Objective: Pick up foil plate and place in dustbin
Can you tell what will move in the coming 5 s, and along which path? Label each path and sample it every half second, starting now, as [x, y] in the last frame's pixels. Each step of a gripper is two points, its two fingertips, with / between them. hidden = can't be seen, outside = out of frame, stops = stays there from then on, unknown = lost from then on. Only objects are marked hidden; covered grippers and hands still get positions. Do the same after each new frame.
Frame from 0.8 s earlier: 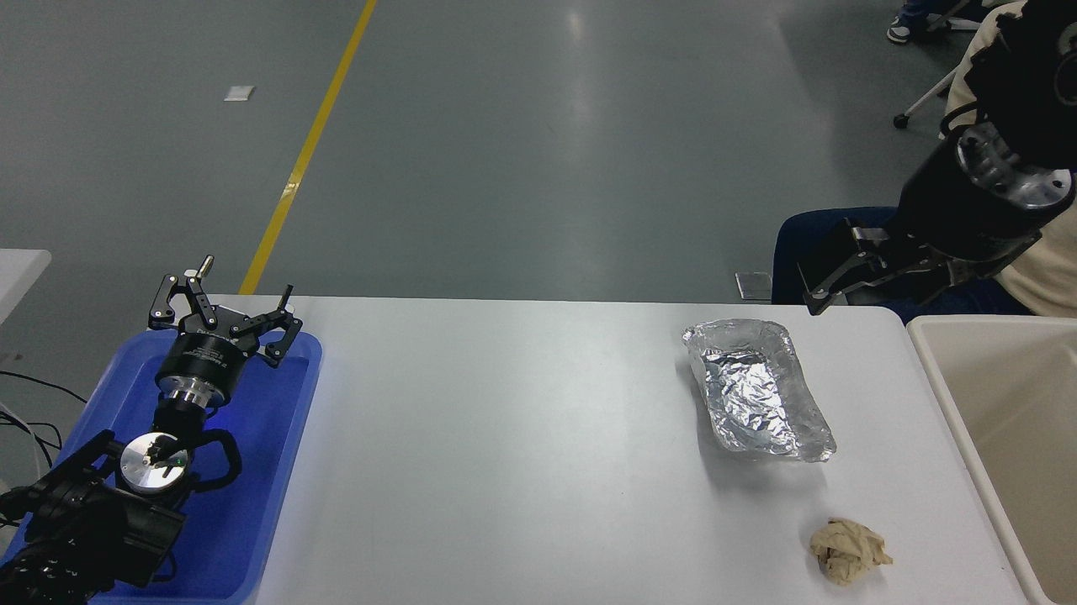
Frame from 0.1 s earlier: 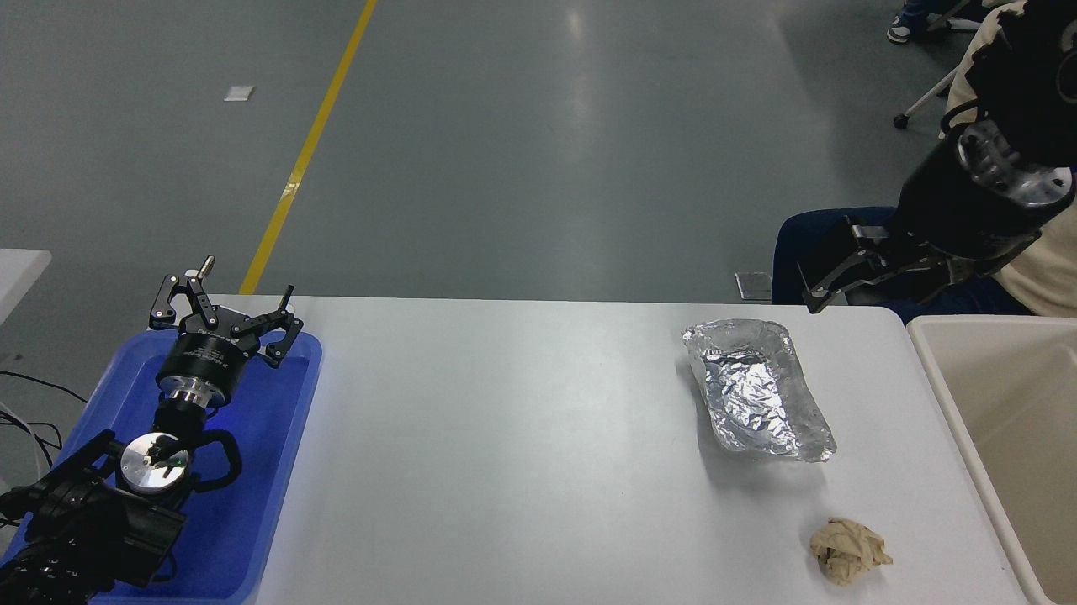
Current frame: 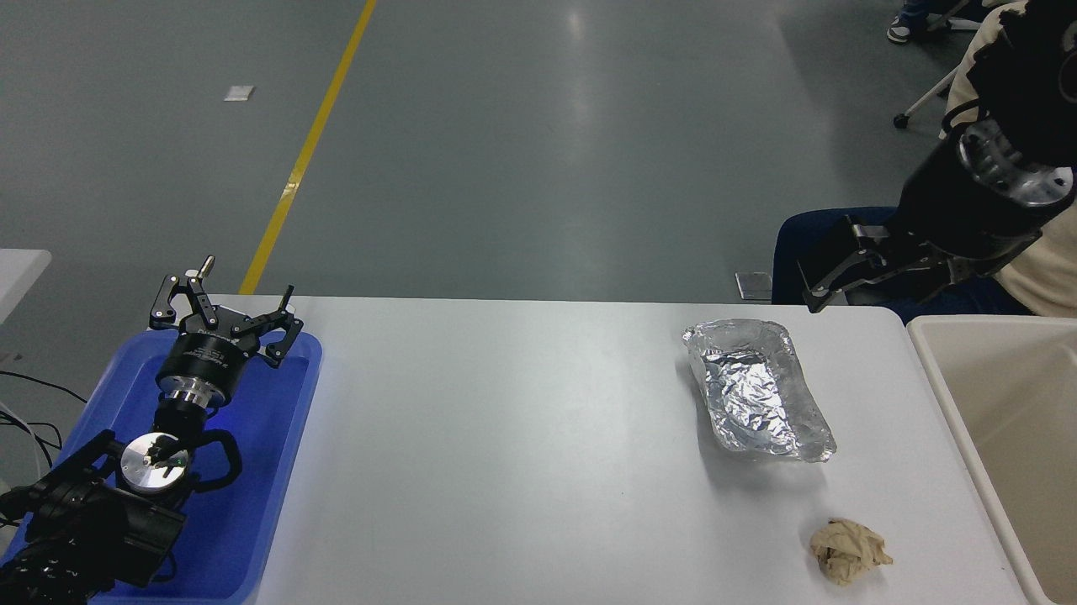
aluminium foil plate: [756, 388] [756, 388] [756, 388] [756, 388] [756, 388] [756, 388] [755, 389] [756, 392] [764, 401] [766, 405] [778, 389]
robot's right gripper: [821, 303]/[918, 294] [824, 302]/[920, 294] [841, 325]/[937, 320] [826, 301]/[906, 301] [799, 352]/[868, 348] [775, 391]/[838, 390] [782, 397]/[832, 397] [797, 411]/[797, 411] [810, 420]/[810, 420] [805, 424]/[805, 424] [839, 406]/[839, 406]

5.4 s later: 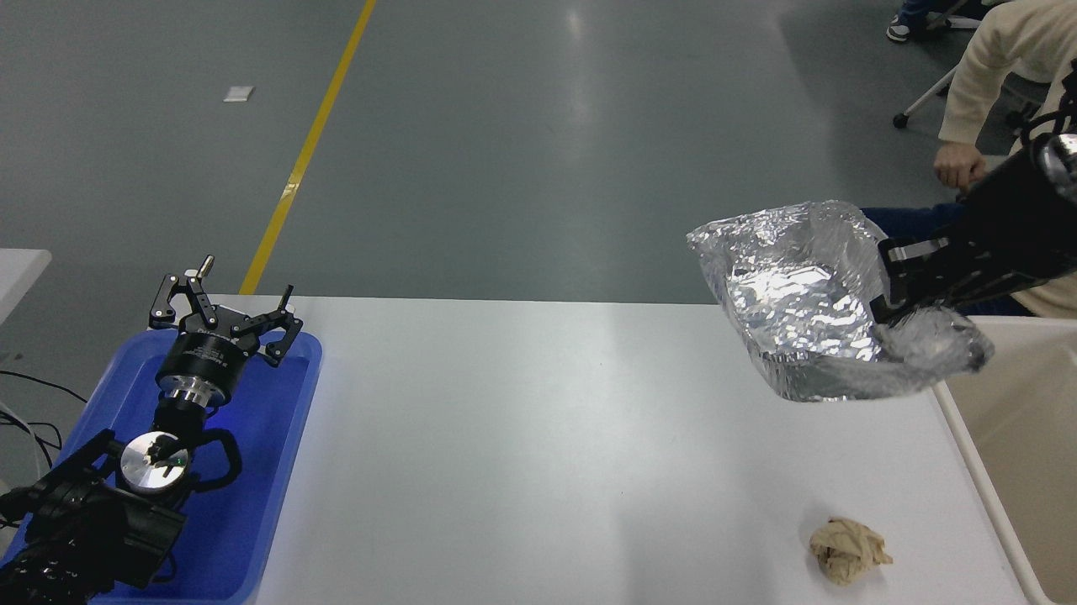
aluminium foil plate: [826, 304] [880, 271] [1012, 320] [1075, 365] hidden hidden [1074, 442] hidden hidden hidden hidden
robot's right gripper: [885, 316]/[885, 316] [933, 284]/[933, 284] outside outside outside outside outside outside outside [1036, 414]/outside [952, 325]/[1049, 341]

